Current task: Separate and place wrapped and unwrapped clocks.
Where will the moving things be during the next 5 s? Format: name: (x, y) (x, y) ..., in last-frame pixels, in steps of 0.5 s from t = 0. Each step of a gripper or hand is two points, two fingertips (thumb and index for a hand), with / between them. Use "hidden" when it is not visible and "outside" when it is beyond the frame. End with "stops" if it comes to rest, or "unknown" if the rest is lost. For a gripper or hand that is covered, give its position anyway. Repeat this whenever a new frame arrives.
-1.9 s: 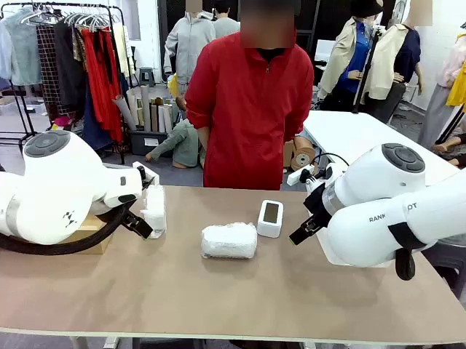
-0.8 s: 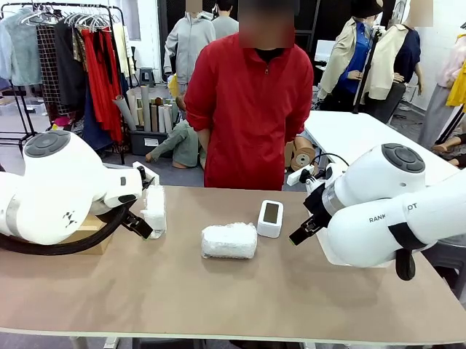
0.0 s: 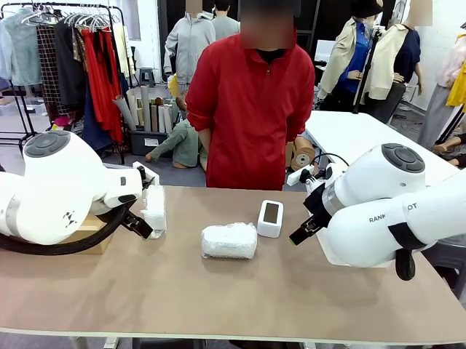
robot's left gripper: (147, 237)/(123, 221) (148, 238)/(126, 221) (157, 229)/(139, 212) (139, 205)/(130, 185) (135, 201)/(135, 181) (136, 202)/(135, 181) (129, 193)/(131, 173) (119, 181)/(126, 163) (109, 170)/(117, 154) (100, 161)/(110, 145) (96, 153)/(105, 137)
robot's right gripper: (315, 225)/(293, 241) (310, 228)/(288, 245) (305, 221)/(286, 238) (300, 209)/(291, 228) (295, 207)/(294, 227) (296, 208)/(295, 229) (287, 183)/(288, 203) (292, 168)/(299, 187) (307, 146)/(314, 162) (320, 135)/(327, 149) (329, 133)/(336, 147)

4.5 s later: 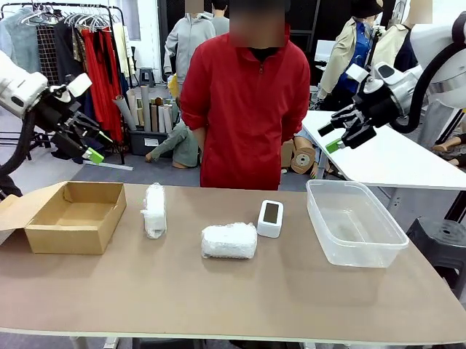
hand on the left: outside outside outside (193, 187)/(186, 190) (208, 189)/(202, 198) (223, 190)/(218, 206) (231, 191)/(227, 210) (229, 189)/(224, 207) (227, 187)/(222, 205) (226, 186)/(220, 203) (226, 184)/(219, 202)
robot's left gripper: (100, 161)/(110, 145) (96, 153)/(105, 137) stops
robot's right gripper: (320, 135)/(327, 149) (329, 133)/(336, 147) stops

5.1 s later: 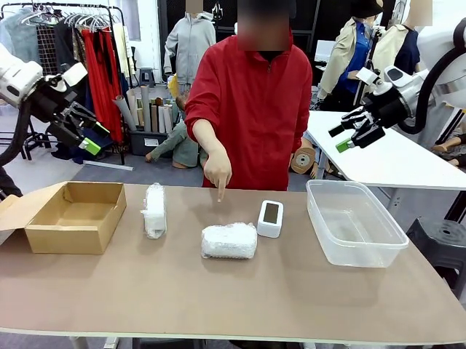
robot's left gripper: (97, 151)/(107, 135) (97, 151)/(107, 135) (102, 153)/(115, 140) (158, 166)/(162, 150) (188, 190)/(190, 171) (190, 193)/(193, 174) (190, 194)/(193, 174) (210, 201)/(216, 182) (225, 212)/(233, 194) (234, 225)/(237, 206) (233, 232)/(234, 212)

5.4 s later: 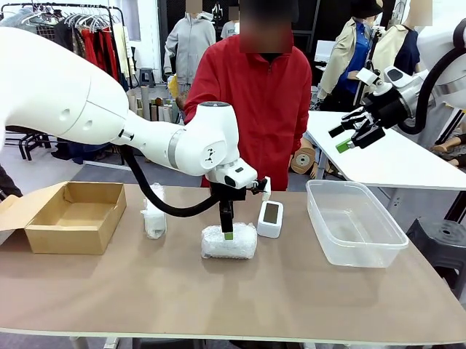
bubble-wrapped clock: (229, 241) (229, 241) (229, 241) (229, 241) (229, 241) (229, 241) (229, 241) (229, 239) (226, 217) (209, 190) (204, 183)
robot's left gripper: (230, 237)/(231, 217) (227, 240)/(227, 220) (223, 244)/(224, 224) (223, 245)/(223, 225) (219, 246)/(219, 227) (220, 251)/(220, 232) (222, 251)/(222, 234) (223, 248)/(223, 233) (220, 227)/(220, 212) (204, 202)/(203, 186) (195, 193)/(193, 176)

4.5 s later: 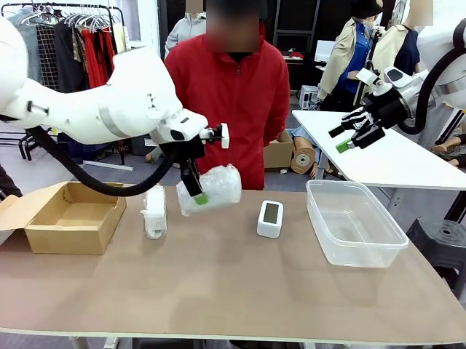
bubble-wrapped clock: (209, 190) (204, 183) (200, 177) (181, 156) (153, 125) (133, 107) (131, 107) (127, 111) (110, 126) (105, 136) (104, 139)
robot's left gripper: (204, 202)/(203, 186) (195, 193)/(193, 176) (195, 194)/(194, 177) (178, 155)/(171, 139) (155, 127)/(142, 111) (133, 119)/(116, 103) (135, 120)/(118, 105) (133, 123)/(115, 109) (116, 135)/(92, 128) (112, 146)/(88, 141) (110, 148)/(86, 143)

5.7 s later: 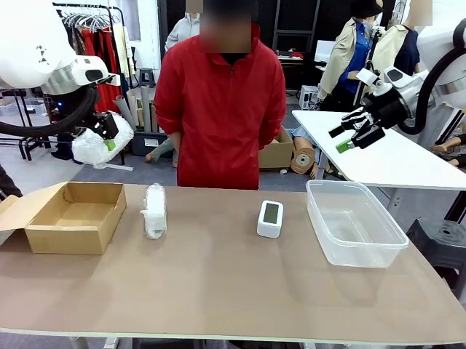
bubble-wrapped clock: (103, 140) (98, 150) (87, 174) (86, 191) (86, 195) (81, 199) (72, 206) (71, 210) (71, 213) stops
robot's left gripper: (110, 148)/(86, 143) (106, 157)/(82, 153) (95, 178)/(70, 179) (96, 197)/(71, 198) (97, 199)/(72, 200) (87, 203)/(62, 203) (80, 212)/(54, 210) (80, 216)/(54, 214) (79, 219)/(53, 217) (80, 218)/(49, 215) (83, 213)/(53, 210)

